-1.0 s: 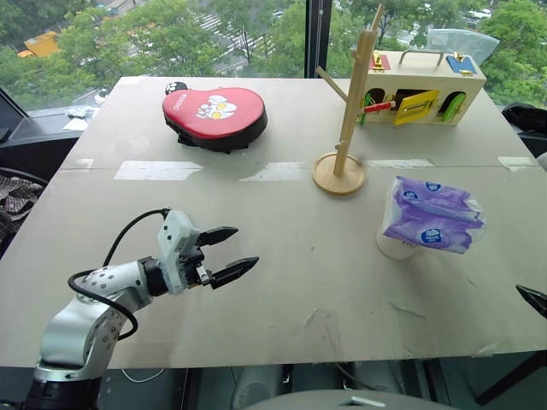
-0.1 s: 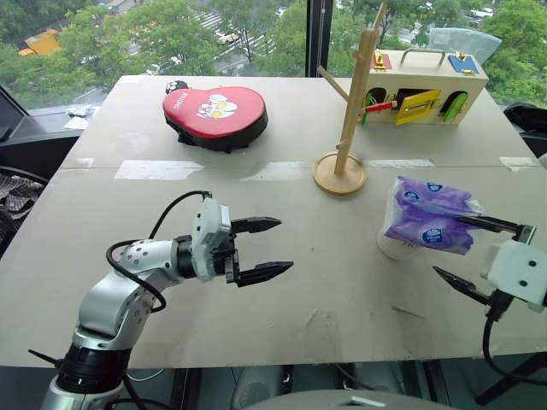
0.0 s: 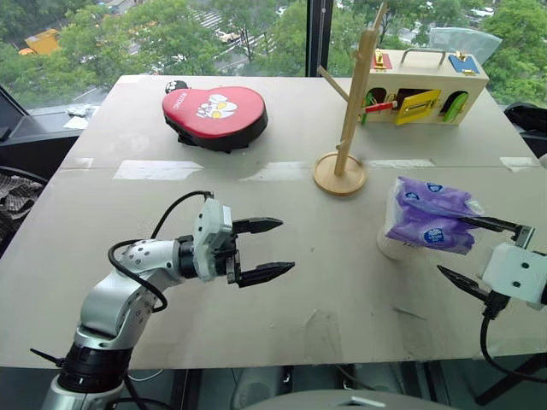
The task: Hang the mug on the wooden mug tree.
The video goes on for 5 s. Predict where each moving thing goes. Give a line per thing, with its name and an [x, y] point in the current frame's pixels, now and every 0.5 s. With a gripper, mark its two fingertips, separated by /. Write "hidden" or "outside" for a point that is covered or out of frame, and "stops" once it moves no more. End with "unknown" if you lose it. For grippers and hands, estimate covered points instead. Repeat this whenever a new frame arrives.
purple tissue pack: [434, 215] [428, 210] [496, 157] [499, 210] [493, 206] [495, 208] [491, 208] [489, 205] [485, 203] [480, 199] [479, 199]
pale pink mug: [411, 230] [411, 230] [411, 230] [411, 230] [411, 230] [408, 228] [423, 174] [394, 120] [387, 121] [368, 119] [361, 122]
left gripper: [283, 223]/[296, 264] [291, 220]/[305, 261] [301, 212]/[315, 252] [303, 204]/[319, 245] [302, 207]/[315, 249] [291, 206]/[305, 247] [277, 188]/[298, 223] [257, 191]/[279, 225] [250, 203]/[274, 237] stops
right gripper: [457, 219]/[437, 266] [454, 220]/[448, 230] [510, 175]/[503, 185] [532, 202]/[499, 231] [480, 219]/[448, 233] [439, 222]/[428, 235] [460, 158]/[452, 177] [425, 91]/[421, 106] [411, 89]/[409, 103] [388, 85]/[386, 99] [384, 82]/[382, 99]

